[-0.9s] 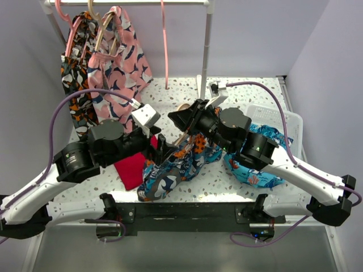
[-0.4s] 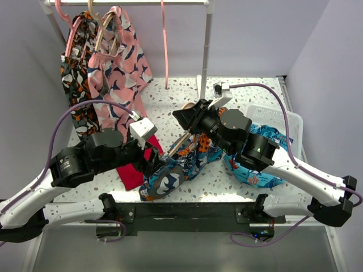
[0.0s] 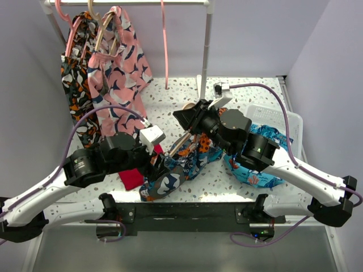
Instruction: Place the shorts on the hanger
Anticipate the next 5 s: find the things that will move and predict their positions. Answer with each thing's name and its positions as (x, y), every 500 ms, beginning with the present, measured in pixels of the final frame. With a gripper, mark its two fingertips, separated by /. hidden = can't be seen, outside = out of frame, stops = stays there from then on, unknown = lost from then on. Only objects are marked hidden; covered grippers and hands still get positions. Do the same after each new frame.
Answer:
blue and orange patterned shorts: (181, 163) (181, 163) (180, 164) (178, 162) (175, 155) (167, 141) (157, 122) (151, 105) (148, 92) (146, 82) (145, 79)
beige hanger: (191, 131) (192, 132) (188, 133) (179, 135) (160, 131) (144, 111) (134, 82) (132, 58) (133, 40) (133, 29) (132, 28)
pink shark-print shorts: (119, 81) (119, 81) (119, 81) (119, 81) (119, 81) (119, 81) (117, 81) (114, 82) (113, 82) stops
robot's left gripper: (157, 155)/(169, 169) (167, 160)/(170, 162) (166, 159)/(166, 160) (160, 162)/(161, 162) (146, 163)/(147, 163) (132, 147)/(133, 147) (130, 120)/(131, 120) (127, 99)/(128, 99) (128, 78)/(129, 78) (127, 63)/(128, 64) (127, 63)/(128, 63)
robot's right gripper: (176, 112)/(179, 112) (177, 112)/(180, 112) (176, 113)/(180, 113) (166, 111)/(186, 108) (159, 84)/(181, 81) (163, 80)/(184, 78) (166, 78)/(187, 77) (168, 77)/(190, 76) (168, 77)/(189, 75) (171, 76)/(192, 75) (173, 81)/(194, 80)

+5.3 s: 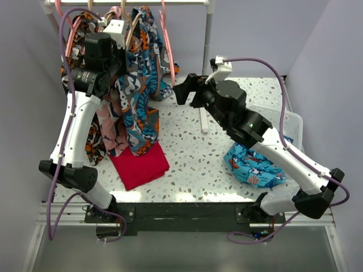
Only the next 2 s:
robot's left gripper: (126, 62)/(127, 63) (112, 66)/(136, 69) (140, 108)/(160, 116) (153, 153)/(170, 161) (146, 153)/(164, 159)
robot's right gripper: (175, 87)/(195, 86) (178, 102)/(197, 101) (182, 125)/(200, 123) (191, 149)/(209, 149) (198, 153)/(216, 153)

